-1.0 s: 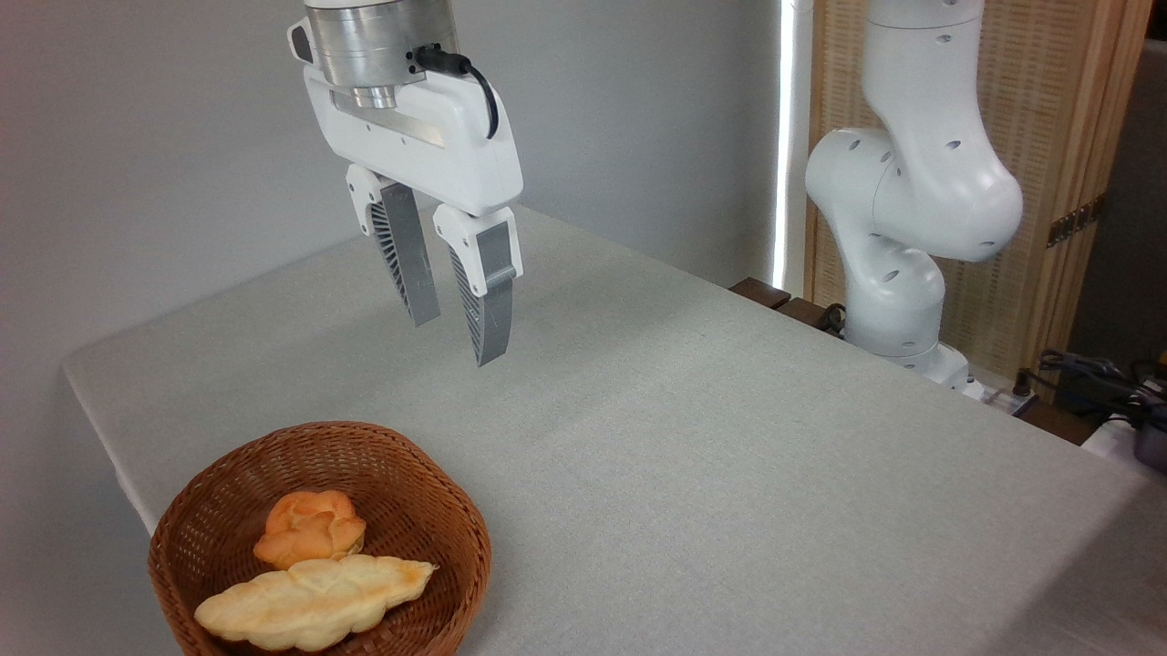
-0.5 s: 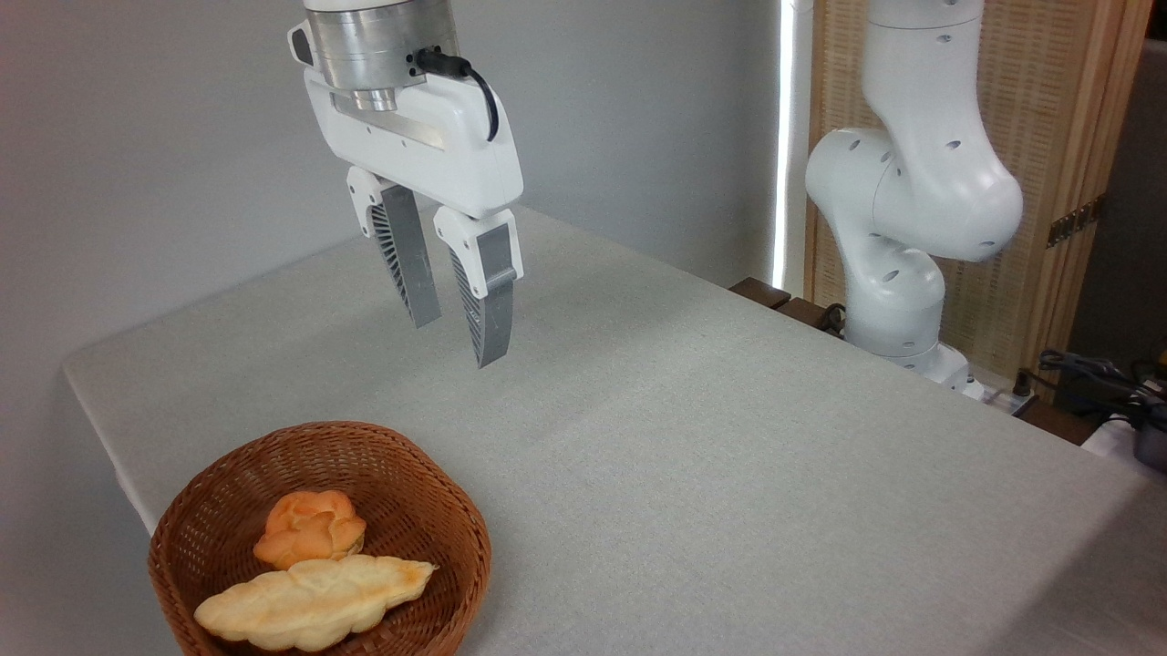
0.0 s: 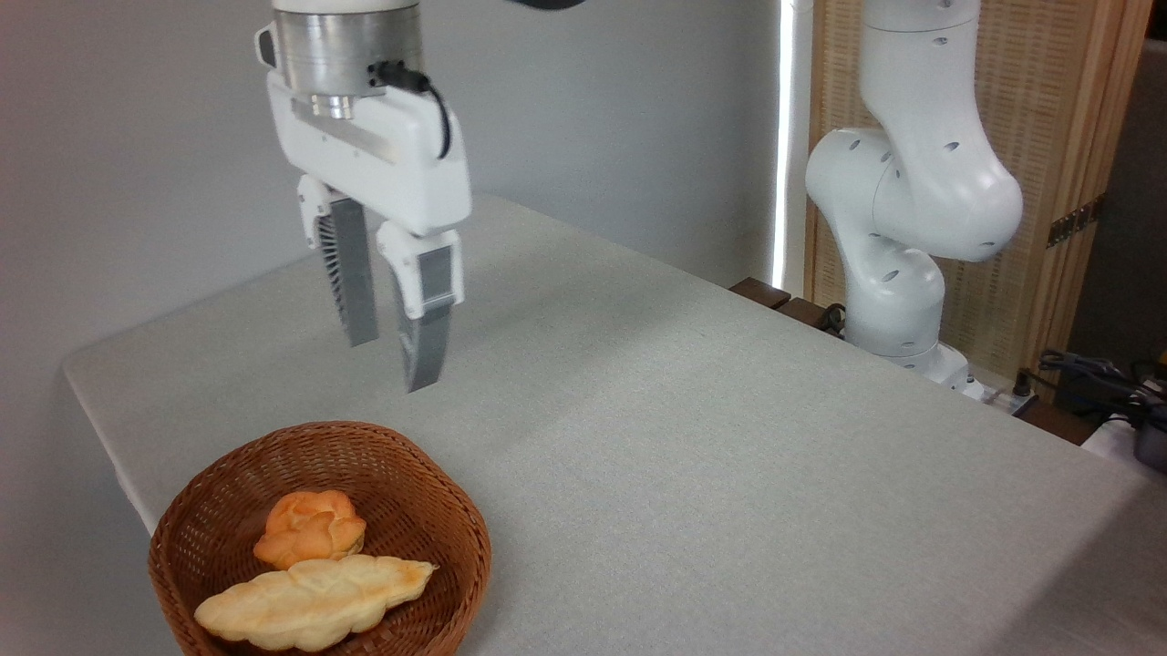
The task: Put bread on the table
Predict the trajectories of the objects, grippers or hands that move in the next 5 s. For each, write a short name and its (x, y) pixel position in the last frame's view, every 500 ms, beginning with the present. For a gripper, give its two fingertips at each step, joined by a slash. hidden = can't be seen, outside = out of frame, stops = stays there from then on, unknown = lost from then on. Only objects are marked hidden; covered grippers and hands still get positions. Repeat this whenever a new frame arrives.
round orange bread bun: (310, 532) (310, 532) (310, 532) (308, 537) (307, 540) (309, 539) (347, 514) (441, 457) (534, 399) (554, 408) (563, 410)
robot gripper: (363, 343)/(423, 386) (331, 402)/(370, 448) (300, 462)/(317, 509) (298, 496)/(305, 543) (307, 520)/(307, 556) (310, 531)/(308, 552) (346, 506)/(345, 525) (434, 446)/(437, 463) (523, 386)/(529, 401) (540, 392)/(547, 408) (489, 368)/(516, 390)

